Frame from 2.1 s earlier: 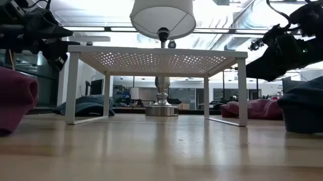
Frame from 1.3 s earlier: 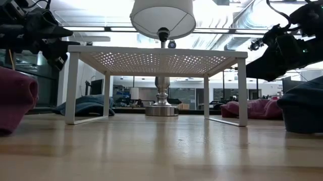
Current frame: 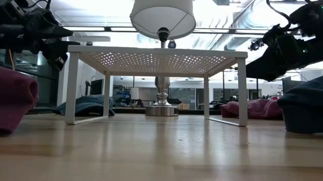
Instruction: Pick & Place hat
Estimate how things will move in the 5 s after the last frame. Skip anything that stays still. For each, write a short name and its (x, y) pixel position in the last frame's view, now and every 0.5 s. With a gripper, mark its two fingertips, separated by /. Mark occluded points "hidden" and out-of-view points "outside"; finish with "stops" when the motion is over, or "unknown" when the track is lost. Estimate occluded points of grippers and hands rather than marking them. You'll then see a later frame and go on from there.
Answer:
robot's right gripper: (229, 82)/(228, 85) (229, 82)/(228, 85) (229, 82)/(228, 85) (229, 82)/(228, 85) (226, 71)/(226, 75) (220, 36)/(220, 44) (222, 42)/(225, 50) (224, 65)/(231, 71) (243, 83)/(252, 85) (239, 94)/(255, 95) (236, 107)/(255, 107)

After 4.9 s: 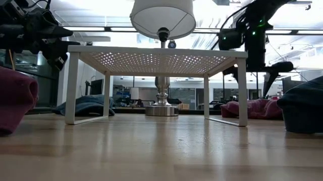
maroon cap: (254, 109) (254, 109) (254, 110) (254, 110) (252, 112) (254, 111) (259, 106) (265, 98) (270, 90) (266, 78) (258, 61)
robot's right gripper: (236, 105)/(254, 105) (236, 110)/(254, 110) (236, 119)/(253, 119) (237, 128)/(251, 127) (240, 129)/(244, 128) (245, 121)/(245, 121) (250, 108)/(250, 108) (255, 99)/(255, 99) (256, 91)/(256, 91) (252, 79)/(252, 79) (241, 61)/(241, 61)

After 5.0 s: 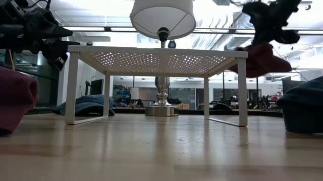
maroon cap: (258, 61) (240, 48) (219, 43) (203, 36) (203, 30) (201, 28) (203, 31) (201, 32) (199, 34) stops
robot's right gripper: (241, 61)/(241, 61) (224, 52)/(224, 52) (202, 47)/(202, 47) (196, 43)/(196, 43) (197, 37)/(197, 37) (192, 36)/(192, 36) (194, 40)/(194, 40) (192, 45)/(192, 45) (188, 43)/(188, 43) stops

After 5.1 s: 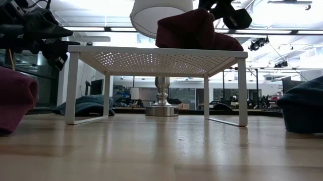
robot's right gripper: (187, 41)/(189, 44) (185, 39)/(191, 45) (183, 32)/(192, 43) (186, 25)/(195, 37) (200, 21)/(209, 33) (215, 23)/(223, 34) (243, 33)/(250, 41) (279, 45)/(288, 49) (307, 49)/outside outside outside

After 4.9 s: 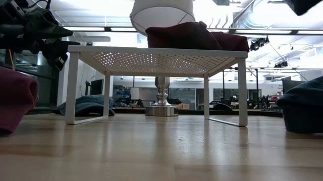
dark blue cap: (309, 106) (309, 106) (309, 106) (309, 106) (309, 106) (309, 107) (309, 110) (308, 97) (307, 81) (306, 64) (298, 35)
robot's right gripper: outside outside/(314, 68) outside outside outside outside outside outside outside outside outside

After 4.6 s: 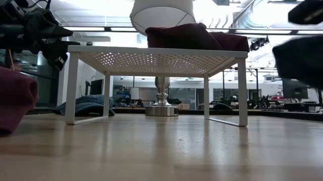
dark blue cap: (306, 61) (296, 29) (287, 3) (281, 4) (266, 4) (242, 4) (223, 5) (213, 4) (235, 1) (265, 11) (272, 15)
robot's left gripper: (77, 45)/(71, 35) (77, 45)/(71, 35) (77, 45)/(71, 35) (77, 45)/(71, 35) (78, 46)/(72, 36) (77, 45)/(71, 35) (78, 46)/(73, 35) (78, 20)/(72, 7) outside outside outside
robot's right gripper: outside outside outside outside outside outside outside outside outside (235, 1)/(235, 1) (244, 8)/(244, 8)

